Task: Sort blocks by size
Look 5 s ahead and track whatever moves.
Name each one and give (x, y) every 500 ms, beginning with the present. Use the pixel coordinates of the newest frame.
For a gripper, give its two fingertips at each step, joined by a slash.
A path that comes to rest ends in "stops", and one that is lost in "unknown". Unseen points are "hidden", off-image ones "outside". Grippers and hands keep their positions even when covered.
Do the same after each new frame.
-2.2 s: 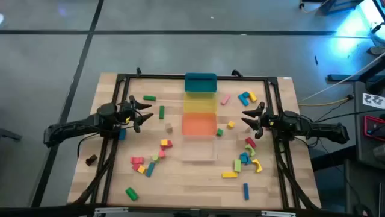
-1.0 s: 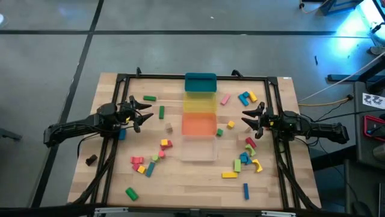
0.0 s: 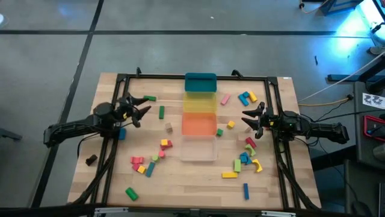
dark green rectangular block: (150, 98) (150, 98) (150, 98) (150, 98) (150, 98) (150, 98) (150, 98) (151, 97) hidden (185, 73) (193, 77)
robot's left gripper: (149, 99)/(151, 106) (150, 93)/(153, 99) (152, 92)/(156, 98) (149, 95)/(152, 102) (147, 93)/(149, 100) (149, 94)/(152, 100) (151, 98)/(152, 101) (156, 99)/(157, 101) (174, 83)/(175, 85) (188, 73)/(189, 76) (195, 76)/(196, 78)

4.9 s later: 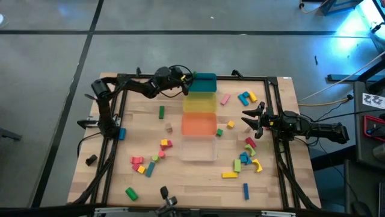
dark green rectangular block: (192, 76) (194, 79) (194, 80) (195, 80) (196, 82) (197, 85) stops
plain wooden block: (248, 129) (248, 129) (248, 129) (248, 129) (248, 129) hidden hidden hidden hidden (207, 80) (205, 79)
robot's left gripper: (194, 76)/(195, 79) (195, 79)/(196, 81) (193, 76)/(197, 82) (194, 77)/(197, 82) (196, 79)/(200, 85) (198, 81)/(201, 87) (198, 80)/(201, 87) (198, 73)/(201, 80) (180, 81)/(183, 88) (163, 102)/(166, 109) (159, 104)/(165, 108)
robot's right gripper: (241, 118)/(242, 112) (241, 119)/(242, 113) (246, 123)/(246, 115) (250, 127)/(248, 117) (248, 131)/(247, 121) (251, 132)/(249, 124) (251, 130)/(249, 126) (249, 124)/(249, 122) (229, 102)/(229, 99) (211, 81)/(212, 79) (208, 79)/(209, 77)

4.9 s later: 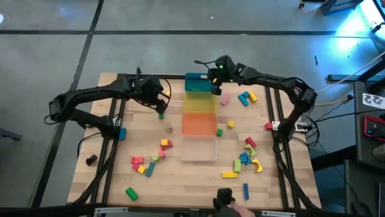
plain wooden block: (205, 77) (203, 85) (201, 85) (199, 83) stops
dark green rectangular block: (161, 112) (161, 112) (161, 112) (161, 112) (161, 112) hidden hidden (190, 75) (194, 80) (195, 87) (195, 87)
robot's left gripper: (161, 102)/(166, 107) (154, 108)/(161, 110) (157, 108)/(164, 110) (158, 112)/(165, 113) (158, 112)/(162, 113) (161, 107)/(164, 108) (171, 89)/(174, 90) (190, 78)/(192, 79) (192, 79)/(195, 81) (191, 78)/(196, 82) (191, 76)/(196, 80)
robot's right gripper: (209, 78)/(209, 76) (208, 83)/(209, 78) (206, 81)/(208, 76) (207, 79)/(209, 74) (212, 73)/(214, 67) (228, 89)/(229, 83) (236, 102)/(237, 96) (238, 113)/(239, 108) (237, 119)/(238, 114) (235, 121)/(237, 114) (232, 125)/(236, 118)

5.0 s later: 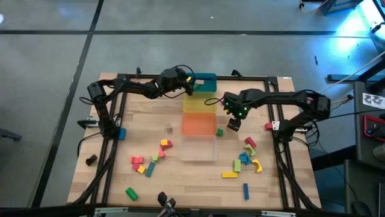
robot's left gripper: (191, 76)/(196, 80) (191, 75)/(196, 79) (191, 75)/(196, 79) (181, 79)/(185, 84) (168, 110)/(169, 117) (165, 127)/(165, 134) (162, 134)/(162, 141) (165, 136)/(165, 143) (166, 137)/(166, 144) (165, 138)/(165, 145) (166, 140)/(166, 147)
robot's right gripper: (232, 125)/(236, 118) (230, 127)/(234, 120) (229, 127)/(233, 121) (231, 125)/(233, 122) (233, 111)/(235, 106) (207, 102)/(208, 96) (204, 104)/(205, 96) (209, 103)/(210, 95) (213, 104)/(213, 96) stops

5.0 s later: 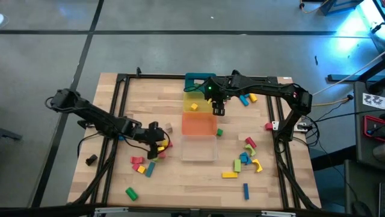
yellow cube: (164, 142) (165, 142) (176, 125) (186, 108) (192, 101) (194, 101) stops
small blue block: (244, 159) (244, 159) (244, 159) (244, 159) (244, 159) (244, 159) (244, 159) (244, 159) (242, 167) stops
robot's left gripper: (166, 140)/(166, 147) (167, 141)/(167, 145) (179, 131)/(179, 136) (190, 103)/(191, 107) (193, 100)/(195, 104) (198, 92)/(201, 99) (202, 90)/(205, 98) (202, 91)/(205, 99) (202, 91)/(205, 99) (201, 89)/(203, 98) (185, 91)/(188, 100)
robot's right gripper: (213, 104)/(214, 97) (215, 105)/(215, 97) (225, 108)/(226, 99) (228, 120)/(229, 111) (233, 133)/(235, 124) (238, 145)/(243, 138) (244, 148)/(250, 143) (246, 153)/(253, 148) (248, 155)/(255, 151) (245, 151)/(246, 150) (235, 147)/(236, 146)

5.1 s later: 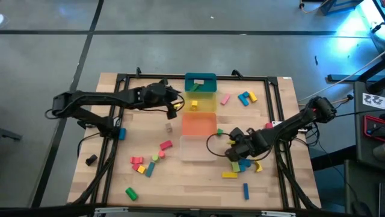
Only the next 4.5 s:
light green arch block: hidden (215, 126) (211, 116) (195, 122) stops
small plain wooden block: (169, 128) (169, 128) (169, 128) (169, 128) (169, 128) (169, 128) (169, 128) (169, 127) (173, 121) (179, 113)
robot's left gripper: (181, 93)/(183, 101) (172, 101)/(174, 109) (171, 108)/(173, 116) (163, 118)/(166, 126) (166, 120)/(169, 127) (167, 122)/(170, 129) (168, 122)/(170, 129) (170, 124)/(171, 130) (173, 121)/(174, 125) (186, 113)/(187, 117)
robot's right gripper: (232, 144)/(233, 142) (212, 128)/(213, 126) (211, 119)/(213, 116) (210, 120)/(213, 115) (210, 120)/(213, 115) (210, 120)/(214, 115) (210, 120)/(214, 115) (210, 120)/(214, 115) (216, 115)/(219, 110) (226, 94)/(229, 89)

